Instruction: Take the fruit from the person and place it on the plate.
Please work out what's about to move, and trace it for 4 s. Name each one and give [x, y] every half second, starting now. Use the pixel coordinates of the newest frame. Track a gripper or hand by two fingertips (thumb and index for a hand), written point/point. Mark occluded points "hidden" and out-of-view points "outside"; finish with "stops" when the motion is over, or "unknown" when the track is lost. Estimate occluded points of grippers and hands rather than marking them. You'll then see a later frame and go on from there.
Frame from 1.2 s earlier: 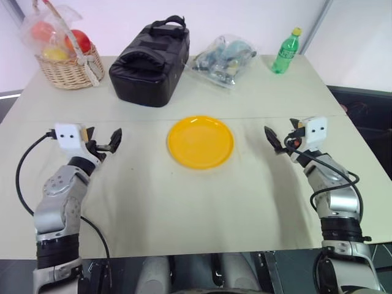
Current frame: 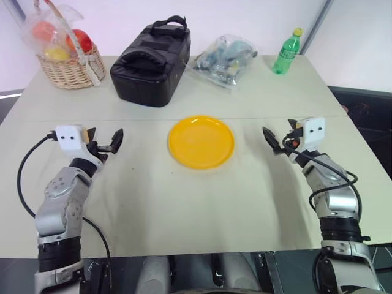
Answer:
red pomegranate: hidden [315, 81] [269, 77] [269, 77] [269, 78] [253, 94] [225, 116] [217, 128] [215, 135]
left gripper: [96, 127]/[123, 128] [96, 126]/[123, 127] [108, 123]/[130, 131] [126, 118]/[143, 137] [130, 115]/[147, 133] [127, 127]/[145, 144] [122, 142]/[141, 160] [124, 142]/[143, 160] [120, 133]/[140, 149]
right gripper: [263, 127]/[288, 119] [261, 127]/[286, 119] [260, 127]/[285, 119] [258, 117]/[283, 110] [253, 90]/[279, 86] [234, 98]/[258, 92] [208, 121]/[228, 111] [205, 126]/[225, 115] [220, 107]/[241, 97]
human hand: outside [322, 67]/[298, 71] [276, 61]/[243, 73] [275, 60]/[242, 74] [277, 63]/[240, 76] [288, 76]/[262, 85] [320, 96]/[313, 98] [364, 112]/[358, 110] [364, 112]/[360, 110]

